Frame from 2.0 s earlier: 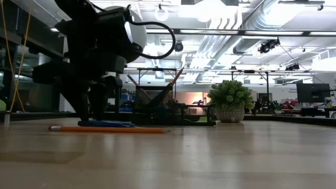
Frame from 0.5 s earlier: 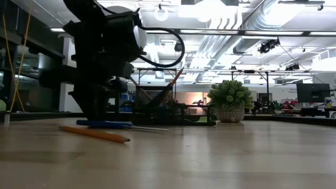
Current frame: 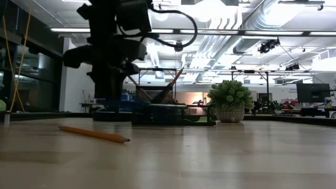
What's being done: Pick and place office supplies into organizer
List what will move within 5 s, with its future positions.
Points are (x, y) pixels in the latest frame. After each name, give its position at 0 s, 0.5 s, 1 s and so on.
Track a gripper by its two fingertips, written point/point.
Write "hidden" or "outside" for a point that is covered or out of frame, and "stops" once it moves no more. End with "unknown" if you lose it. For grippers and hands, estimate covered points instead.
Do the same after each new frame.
blue-handled scissors: (131, 104) (130, 80) (131, 54) (135, 43) (146, 40) (151, 47) (149, 56) (146, 67) (143, 77) (141, 80) (140, 82)
robot's left gripper: (115, 105)/(113, 105) (116, 82)/(113, 82) (119, 55)/(117, 55) (120, 42)/(118, 42) (135, 31)/(133, 32) (139, 32)/(137, 33) (142, 43)/(141, 45) (137, 49)/(136, 50) (132, 58)/(129, 60) (135, 57)/(127, 62) (138, 34)/(132, 40)

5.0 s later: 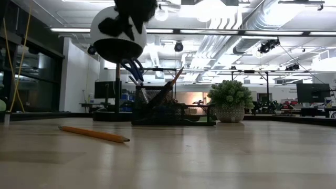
robot's left gripper: (138, 34)/(132, 40) (122, 22)/(116, 22) (100, 52)/(94, 54) (89, 64)/(72, 61) (73, 97)/(50, 97) (52, 126)/(28, 128) (59, 105)/(49, 104) (64, 109)/(55, 109) (67, 116)/(58, 117) (64, 123)/(54, 123) (66, 123)/(56, 124)

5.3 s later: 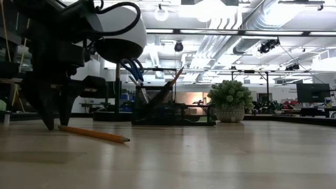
orange pencil: (94, 134) (98, 133) (116, 124) (123, 115) (145, 63) (152, 18) (148, 5) (161, 3) hidden hidden hidden
robot's left gripper: (64, 130)/(53, 131) (63, 132)/(59, 132) (74, 123)/(73, 123) (80, 111)/(80, 111) (96, 76)/(96, 76) (113, 39)/(113, 39) (120, 20)/(120, 20) (145, 9)/(145, 9) (150, 19)/(150, 19) (150, 4)/(150, 4) outside
robot's right gripper: outside outside outside outside outside outside outside outside outside outside outside/(243, 13)

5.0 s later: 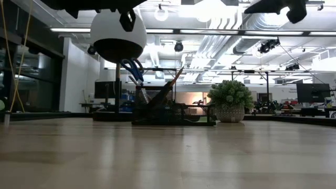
orange pencil: hidden hidden hidden hidden hidden hidden hidden hidden hidden (170, 20) (161, 54)
robot's left gripper: outside outside outside outside outside outside outside outside (152, 4)/outside (146, 8)/(144, 3) (144, 5)/(143, 1)
robot's right gripper: outside/(243, 13) (226, 3)/(234, 13) outside outside outside outside outside outside outside (179, 0)/(179, 0) (166, 36)/(166, 37)

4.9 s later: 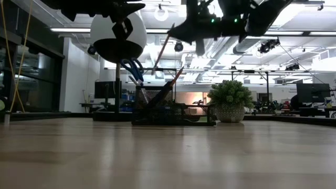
blue-handled scissors: (140, 82) (140, 83) (140, 85) (144, 87) (151, 90) stops
orange pencil: (163, 49) (152, 70) (145, 88) (152, 93) (164, 90) stops
robot's left gripper: (145, 5)/(143, 1) (144, 7)/(143, 3) (144, 8)/(143, 3) (144, 8)/(143, 4) (144, 8)/(143, 4) (146, 10)/(145, 6) (146, 15)/(145, 11) (128, 12)/(128, 11) (109, 13)/(109, 13) (96, 20)/(96, 20) (91, 27)/(91, 27)
robot's right gripper: (168, 30)/(168, 30) (160, 53)/(160, 53) (141, 64)/(142, 65) (142, 75)/(144, 78) (147, 62)/(149, 66) (171, 46)/(173, 50) (203, 23)/(203, 25) (207, 33)/(207, 33) (206, 34)/(206, 34) (207, 40)/(207, 41) (205, 46)/(205, 46)

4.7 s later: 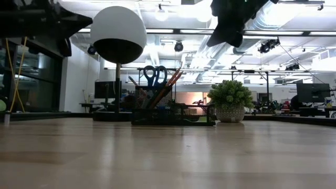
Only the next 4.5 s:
robot's left gripper: (93, 20)/(93, 20) (91, 34)/(91, 34) (86, 48)/(86, 48) (84, 52)/(84, 52) stops
robot's right gripper: (205, 45)/(206, 45) (205, 46)/(205, 46) (207, 47)/(207, 47) (208, 47)/(208, 47) (223, 36)/(223, 36) (234, 21)/(234, 21) (256, 16)/(256, 16) (265, 20)/(265, 20) (262, 28)/(262, 28) (261, 39)/(261, 39)

